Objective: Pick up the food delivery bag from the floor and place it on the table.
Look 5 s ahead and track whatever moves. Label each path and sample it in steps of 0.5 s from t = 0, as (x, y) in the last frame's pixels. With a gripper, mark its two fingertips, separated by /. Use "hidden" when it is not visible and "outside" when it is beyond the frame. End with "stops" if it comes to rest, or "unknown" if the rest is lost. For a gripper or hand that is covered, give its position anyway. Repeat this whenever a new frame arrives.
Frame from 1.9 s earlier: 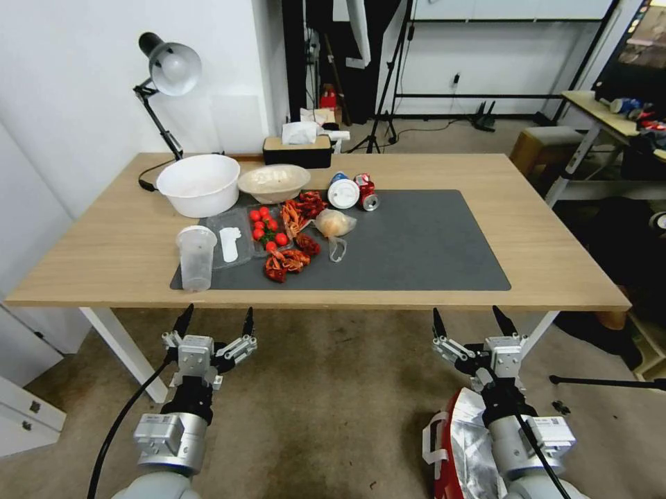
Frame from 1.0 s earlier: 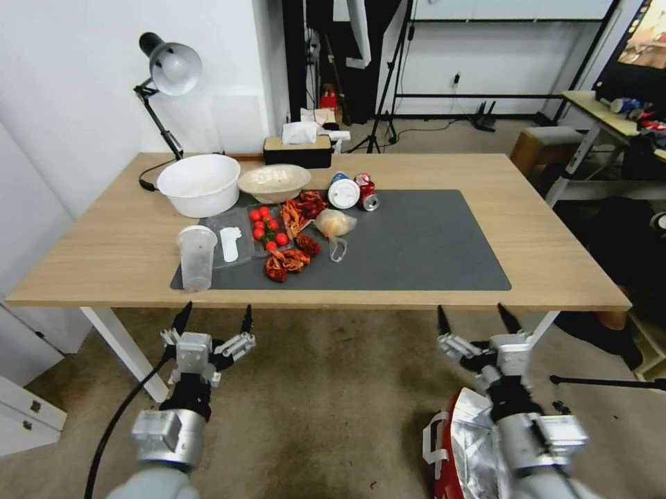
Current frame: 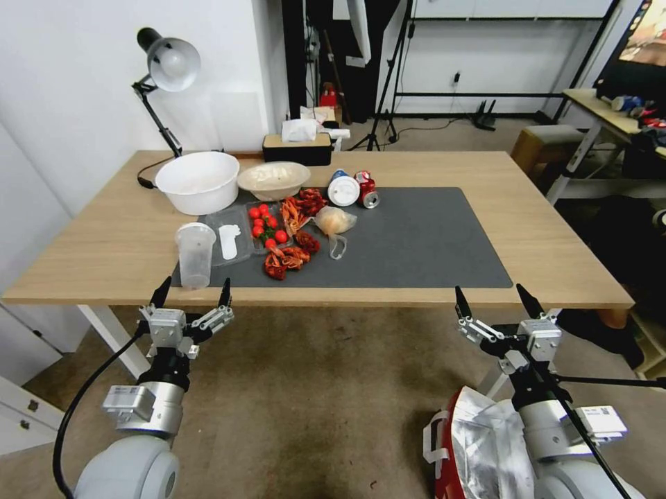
red and white delivery bag: (480, 452) (482, 449) (485, 447) (487, 444) (490, 441) (493, 439) (497, 437) (501, 435) (505, 432) (509, 430) (512, 429)
robot's left gripper: (172, 277)/(229, 279) (176, 278)/(232, 279) (176, 277)/(232, 279) (175, 277)/(231, 279) (177, 279)/(233, 281) (178, 281)/(234, 283) stops

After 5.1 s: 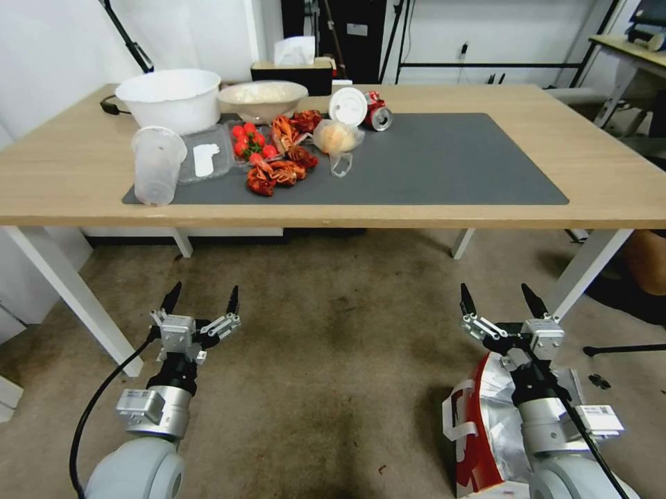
red and white delivery bag: (513, 428) (517, 426) (522, 424) (528, 423) (534, 421) (541, 419) (546, 418) stops
robot's right gripper: (523, 285)/(464, 285) (524, 287)/(465, 286) (526, 286)/(467, 285) (524, 287)/(465, 286) (527, 285)/(468, 285) (530, 284)/(471, 282) (531, 284)/(472, 282) (536, 284)/(477, 282) (603, 291)/(536, 287) (665, 316)/(590, 308) outside/(621, 324)

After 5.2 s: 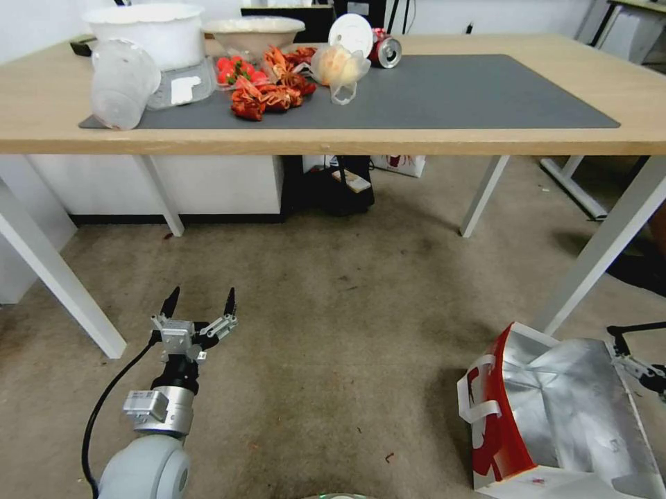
red and white delivery bag: (547, 418) (547, 418) (547, 418) (548, 418) (547, 414) (536, 400) (502, 383) (484, 371) (479, 379) (474, 388) (477, 393)
robot's left gripper: (181, 287)/(234, 288) (181, 288)/(234, 289) (179, 289)/(233, 289) (176, 287)/(230, 287) (176, 287)/(230, 287) (173, 286)/(227, 285) (168, 285)/(222, 284) (167, 281)/(220, 279) stops
robot's right gripper: outside/(619, 332) (662, 363)/(599, 354) (631, 358)/(585, 350) (615, 358)/(597, 355) (604, 356)/(604, 356) (573, 320)/(573, 320) (528, 277)/(528, 277) (501, 251)/(501, 251) (491, 260)/(490, 260) (499, 262)/(498, 262) (503, 272)/(503, 273)

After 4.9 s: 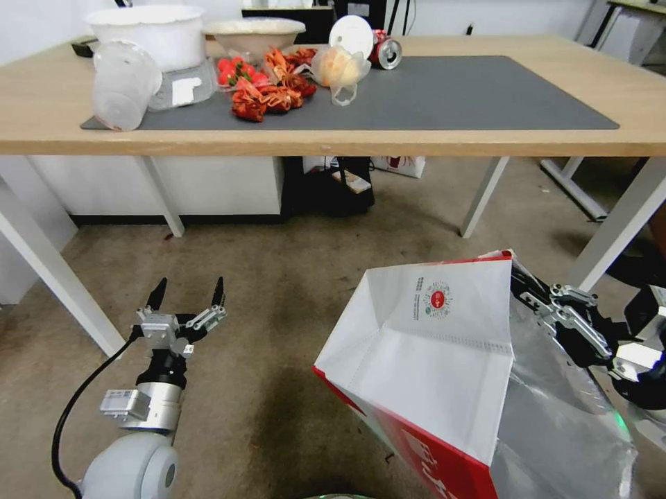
red and white delivery bag: (477, 392) (477, 397) (478, 399) (479, 401) (480, 403) (480, 405) (479, 405) (477, 405) stops
robot's right gripper: (501, 270)/(501, 270) (502, 277)/(502, 277) (502, 280)/(502, 280) (504, 282)/(504, 282) (507, 284)/(507, 285) (505, 288)/(505, 289) stops

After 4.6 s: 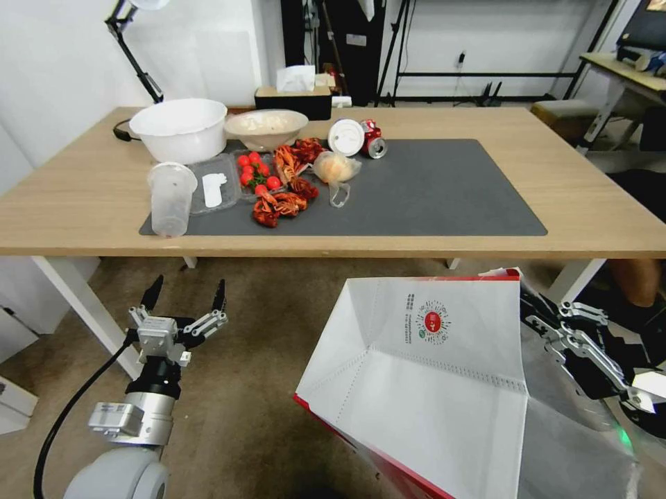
red and white delivery bag: (473, 405) (473, 406) (473, 406) (473, 406) (473, 407) (473, 407) (472, 408) (473, 379) (476, 330) (487, 272) (502, 228)
robot's right gripper: (505, 289)/(505, 289) (505, 291)/(505, 291) (505, 292)/(505, 293) (507, 293)/(507, 293) (507, 293)/(507, 293) (507, 293)/(507, 293) (505, 294)/(505, 295) (515, 277)/(515, 278) (541, 186)/(541, 186) (582, 112)/(581, 112) (610, 77)/(610, 77)

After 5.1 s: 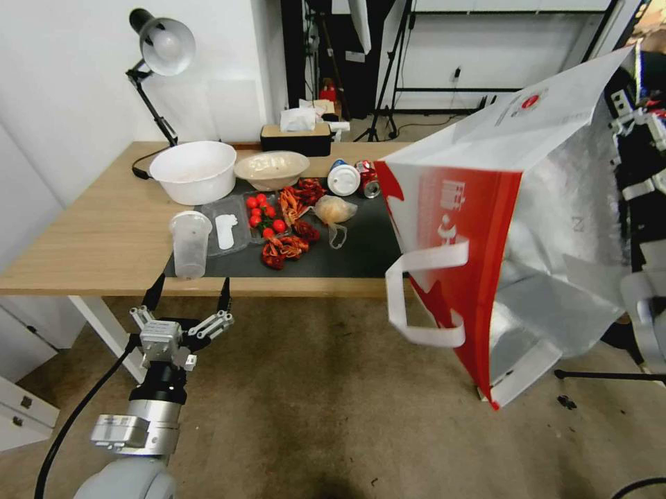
red and white delivery bag: (505, 220) (510, 208) (506, 210) (504, 208) (495, 180) (481, 171) (473, 173) stops
robot's left gripper: (166, 274)/(229, 278) (169, 276)/(232, 280) (169, 275)/(232, 279) (172, 274)/(234, 280) (172, 275)/(234, 280) (173, 276)/(234, 281) (172, 276)/(233, 281) (168, 277)/(229, 281) (167, 280)/(227, 284) (173, 295)/(229, 299) (177, 304)/(231, 308)
robot's right gripper: (615, 70)/(615, 70) (613, 81)/(613, 81) (617, 96)/(617, 96) (612, 98)/(612, 98) (599, 94)/(599, 94) (599, 100)/(579, 86) (612, 109)/(574, 91) (611, 130)/(555, 125) (595, 192)/(529, 188) (564, 269)/(505, 266) (535, 310)/(483, 309)

